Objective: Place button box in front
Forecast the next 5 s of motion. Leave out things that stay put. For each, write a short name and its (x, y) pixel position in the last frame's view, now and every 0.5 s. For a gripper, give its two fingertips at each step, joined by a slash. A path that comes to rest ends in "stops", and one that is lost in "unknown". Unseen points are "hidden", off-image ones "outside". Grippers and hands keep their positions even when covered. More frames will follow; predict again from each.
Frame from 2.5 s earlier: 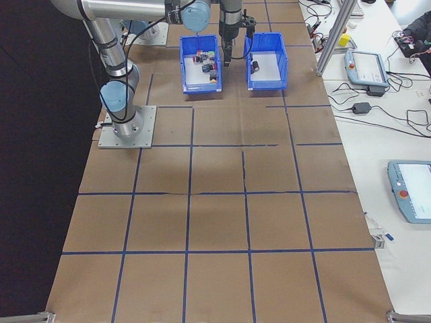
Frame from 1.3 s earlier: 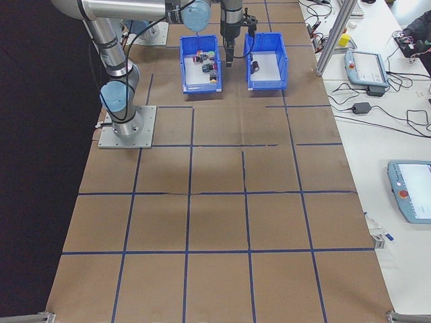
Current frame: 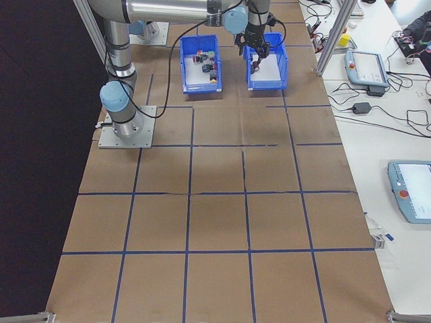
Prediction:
blue bin with coloured buttons: (201, 64) (201, 64) (201, 64) (201, 64) (201, 64) (199, 64) (196, 64) (196, 59) (206, 49) (226, 38) (250, 46)
blue bin with dark cylinders: (266, 61) (266, 61) (266, 61) (266, 61) (266, 61) (267, 60) (269, 59) (274, 62) (282, 75) (288, 96) (276, 105)
robot's left gripper: outside/(204, 4) (176, 16)/(192, 20) (171, 34)/(188, 35) (169, 42)/(186, 42) (172, 51)/(188, 51) (174, 60)/(185, 60) (179, 63)/(179, 63) (178, 58)/(178, 58) (185, 46)/(185, 46) (208, 36)/(208, 36) (230, 42)/(231, 42)
robot's right gripper: (241, 55)/(258, 64) (247, 52)/(265, 56) (246, 45)/(264, 45) (243, 47)/(260, 45) (246, 55)/(256, 55) (248, 54)/(250, 54) (249, 53)/(251, 53) (254, 49)/(256, 49) (263, 65)/(264, 65) (264, 84)/(266, 84) (255, 94)/(256, 94)

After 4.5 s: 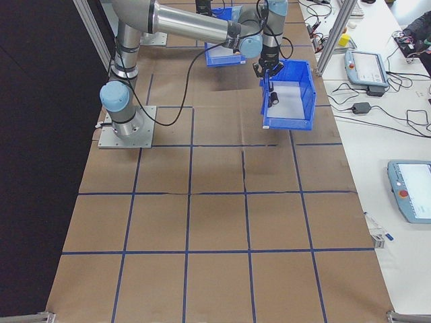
blue bin with coloured buttons: (225, 38) (249, 46) (262, 54) (265, 63) stops
blue bin with dark cylinders: (288, 95) (277, 105) (266, 112) (254, 116) (240, 116) (222, 108) (213, 96) (207, 81) (205, 76) (204, 74) (203, 73)
robot's left gripper: (206, 36)/(206, 36) (229, 41)/(229, 41) (246, 55)/(247, 55) (243, 56)/(256, 56) (241, 44)/(256, 43) (227, 17)/(241, 21) (213, 4)/(221, 12) outside/(211, 1) outside outside outside
robot's right gripper: (265, 83)/(266, 83) (255, 94)/(257, 94) (237, 101)/(239, 100) (229, 103)/(231, 103) (216, 102)/(218, 102) (201, 96)/(203, 96) (194, 83)/(196, 83) (189, 70)/(191, 70) (186, 63)/(188, 63) (187, 63)/(189, 63) (178, 62)/(194, 60)

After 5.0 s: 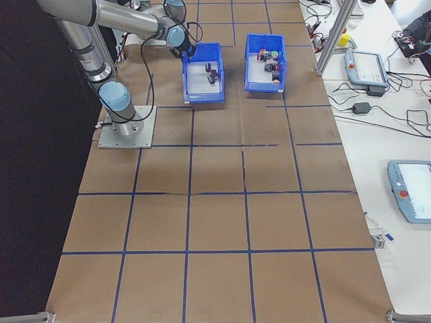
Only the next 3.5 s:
robot's right gripper: (178, 62)/(194, 60) (181, 58)/(197, 55) (189, 54)/(207, 53) (207, 61)/(224, 65) (220, 60)/(230, 68) (231, 54)/(235, 66) (234, 54)/(233, 68) (233, 53)/(231, 67)

